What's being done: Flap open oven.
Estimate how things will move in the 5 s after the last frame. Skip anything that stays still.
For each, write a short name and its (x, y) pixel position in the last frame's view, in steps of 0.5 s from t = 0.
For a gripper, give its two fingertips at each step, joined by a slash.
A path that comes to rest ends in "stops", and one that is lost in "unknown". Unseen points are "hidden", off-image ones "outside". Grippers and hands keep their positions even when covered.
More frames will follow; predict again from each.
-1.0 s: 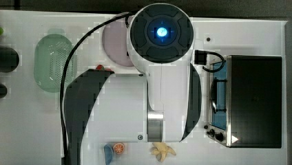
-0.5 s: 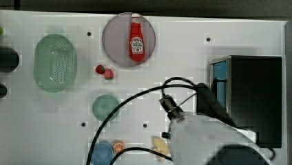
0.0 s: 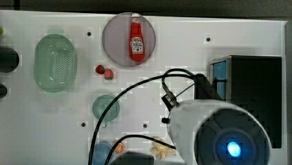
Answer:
blue oven door with black handle: (219, 95) (219, 95) (219, 95) (219, 95) (219, 95) (219, 95) (218, 95) (212, 95) (200, 94) (195, 94) (193, 93)
gripper: (182, 121)/(174, 111) (184, 116)/(177, 109) (220, 106)/(211, 102) (240, 105)/(232, 103) (229, 103)/(221, 101) (226, 101)/(219, 99) (226, 99)/(218, 99) (209, 96)/(201, 96) (190, 94)/(184, 95) (178, 97)/(172, 97) (176, 93)/(171, 93)

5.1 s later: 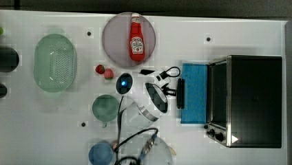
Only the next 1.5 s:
gripper: (173, 93)/(167, 92) (167, 81)/(161, 76) (160, 92)/(155, 86) (167, 104)/(160, 96)

